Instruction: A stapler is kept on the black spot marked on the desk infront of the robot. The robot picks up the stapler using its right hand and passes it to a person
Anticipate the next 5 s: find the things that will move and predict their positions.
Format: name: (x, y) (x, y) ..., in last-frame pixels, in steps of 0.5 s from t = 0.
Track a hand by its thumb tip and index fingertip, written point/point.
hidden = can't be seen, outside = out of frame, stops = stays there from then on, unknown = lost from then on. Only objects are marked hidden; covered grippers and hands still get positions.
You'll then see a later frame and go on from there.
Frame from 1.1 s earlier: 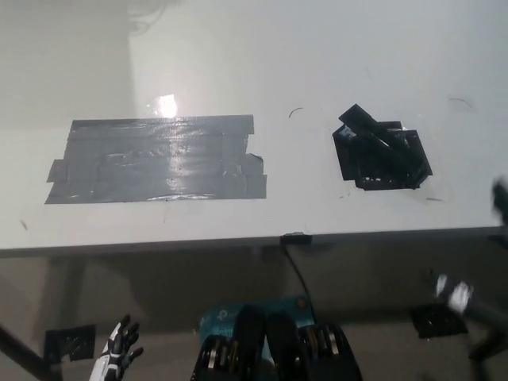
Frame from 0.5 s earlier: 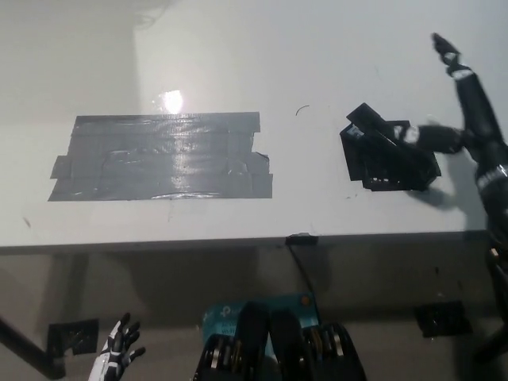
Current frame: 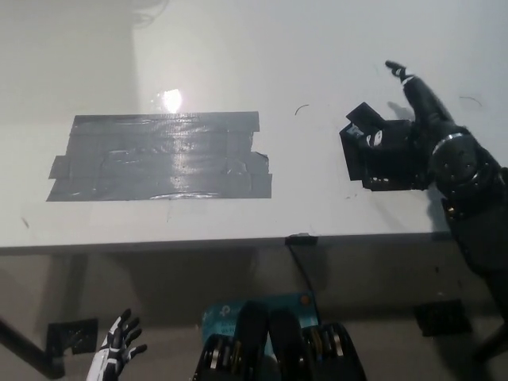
black stapler: (386, 145) (386, 145) (375, 151) (382, 153) (400, 148) (397, 132) (376, 99) (328, 37) (305, 29) (296, 26) (281, 8)
left robot hand: (120, 326)/(129, 310) (120, 325)/(131, 306) (120, 321)/(139, 307) (118, 315)/(144, 305) (118, 309)/(146, 301) (119, 305)/(148, 298) (119, 303)/(151, 300) (121, 297)/(154, 295) (123, 293)/(157, 293) (128, 288)/(162, 288) (134, 279)/(170, 279)
right robot hand: (358, 141)/(387, 63) (366, 167)/(391, 94) (355, 163)/(373, 112) (365, 154)/(381, 120) (387, 137)/(401, 117) (381, 110)/(401, 108) (360, 79)/(386, 79) (320, 19)/(344, 19) (288, 28)/(316, 10) (291, 31)/(325, 11) (306, 5)/(345, 2)
human hand: outside outside outside outside outside (379, 65)/(357, 119) (368, 57)/(351, 115) (349, 30)/(340, 95) (345, 21)/(334, 81) (328, 14)/(315, 57) (301, 5)/(287, 25)

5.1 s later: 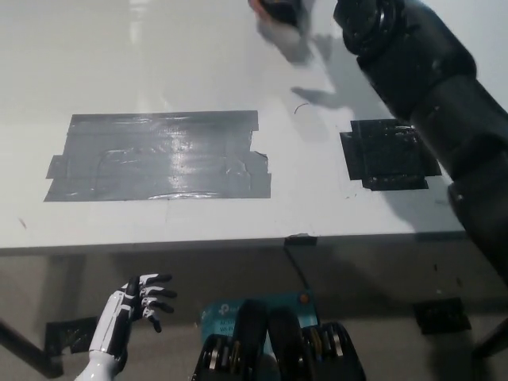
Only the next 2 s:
left robot hand: (135, 277)/(171, 277) (136, 275)/(173, 280) (139, 270)/(175, 275) stops
right robot hand: (309, 0)/(349, 0) (308, 56)/(339, 0) (343, 197)/(381, 110) (366, 313)/(407, 222) (362, 375)/(401, 271)

